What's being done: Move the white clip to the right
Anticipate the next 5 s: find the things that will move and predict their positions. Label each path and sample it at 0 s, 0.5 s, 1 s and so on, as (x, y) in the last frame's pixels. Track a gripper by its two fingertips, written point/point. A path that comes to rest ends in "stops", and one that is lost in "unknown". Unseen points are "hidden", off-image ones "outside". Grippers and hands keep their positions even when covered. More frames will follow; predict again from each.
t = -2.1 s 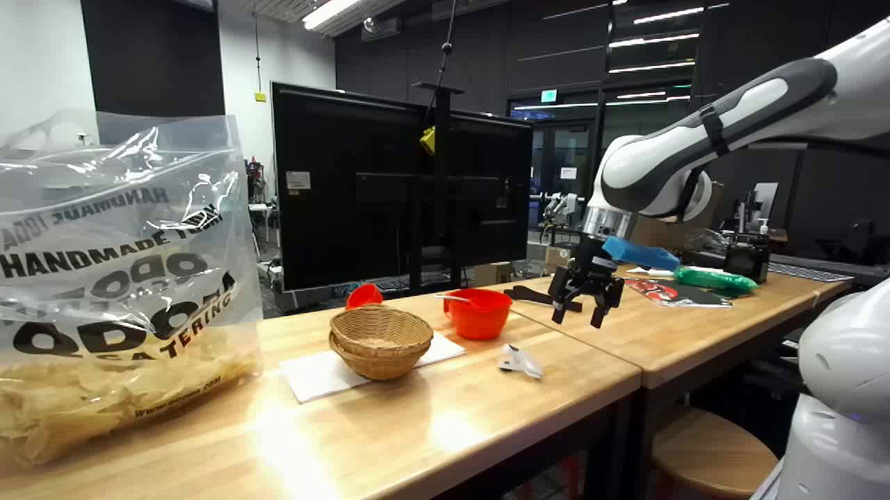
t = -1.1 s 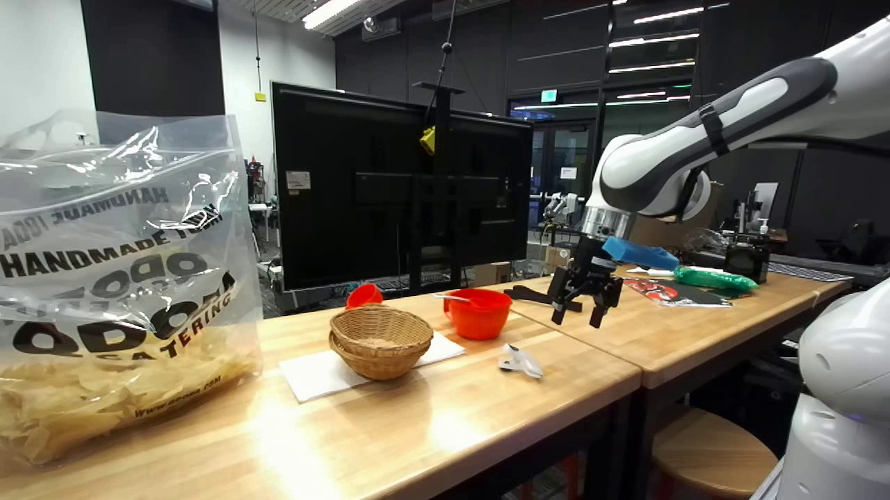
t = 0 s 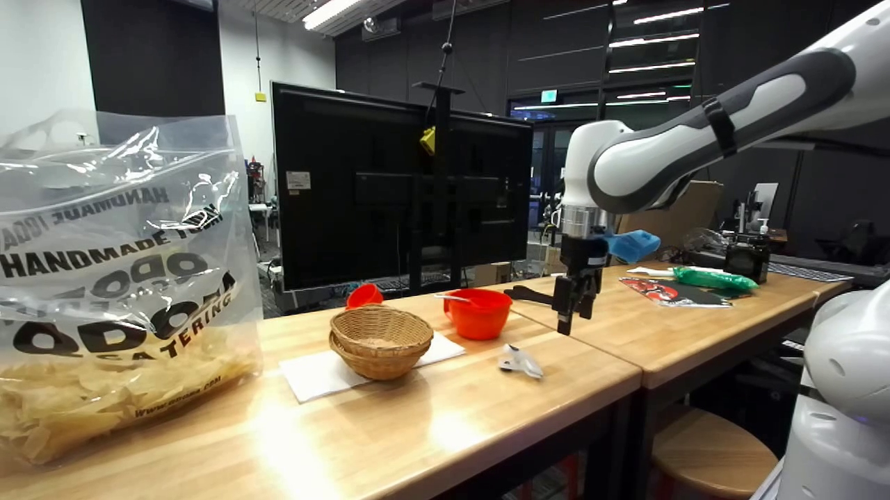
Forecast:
gripper: (584, 317)/(565, 331) (561, 324)/(552, 341) (537, 326)/(536, 346) (518, 344)/(521, 363) (515, 348)/(517, 363) (514, 349)/(514, 353) (514, 350)/(514, 350) (515, 349)/(515, 349) (518, 345)/(518, 345) (521, 341)/(520, 346) (523, 328)/(522, 344)

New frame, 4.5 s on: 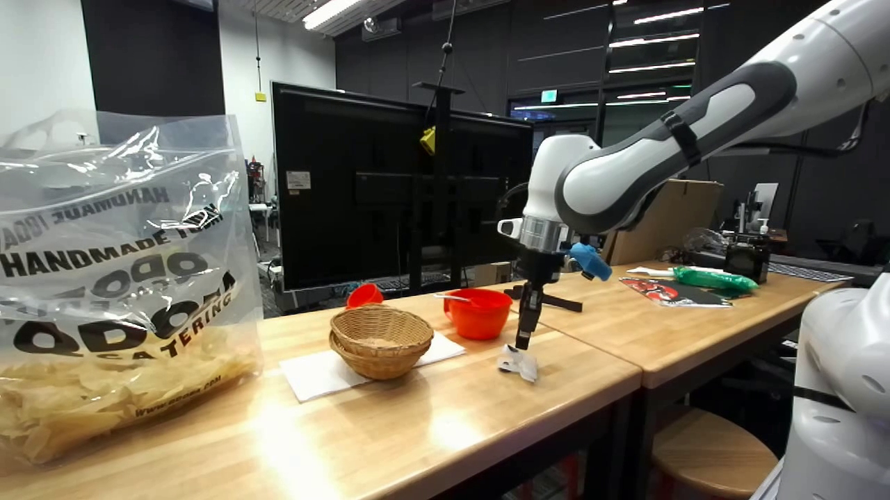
white clip: (520, 362) (520, 362) (520, 362) (520, 362) (520, 362) (520, 364) (520, 364) (520, 363) (527, 351) (544, 328) (560, 310)
gripper: (521, 341)/(521, 346) (523, 328)/(522, 344) (530, 334)/(529, 355) (530, 340)/(530, 362) (525, 339)/(523, 361) (515, 348)/(512, 368) (507, 355)/(504, 370) (505, 358)/(503, 365) (511, 349)/(507, 357) (532, 320)/(525, 325) (558, 305)/(547, 305)

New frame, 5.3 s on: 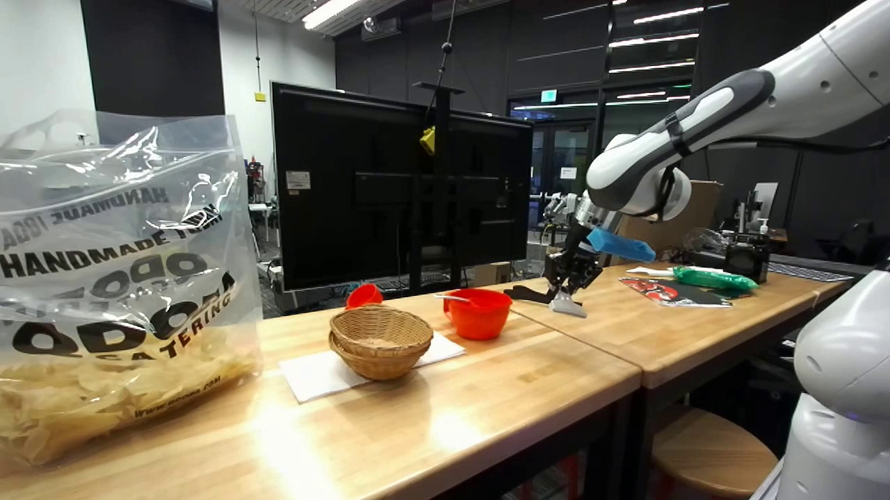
white clip: (566, 304) (564, 302) (561, 300) (571, 309) (587, 307) (593, 301) (593, 304) (587, 315) (582, 321) stops
gripper: (562, 301)/(550, 299) (562, 295)/(549, 289) (565, 299)/(553, 291) (582, 313)/(571, 304) (604, 317)/(590, 309) (608, 308)/(594, 301) (608, 311)/(594, 305) (601, 322)/(587, 317) (596, 328)/(583, 323) (597, 329)/(578, 321) (597, 326)/(564, 313)

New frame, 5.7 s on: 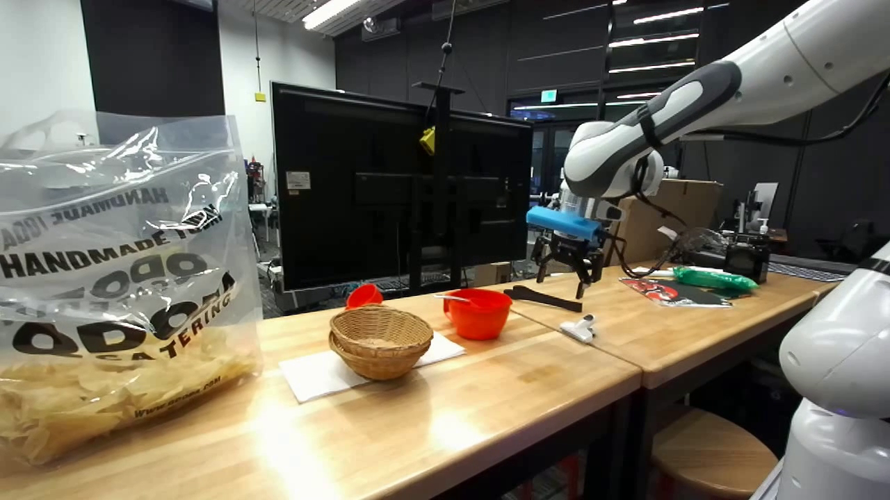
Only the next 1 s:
gripper: (577, 296)/(541, 281) (551, 286)/(513, 270) (551, 285)/(513, 269)

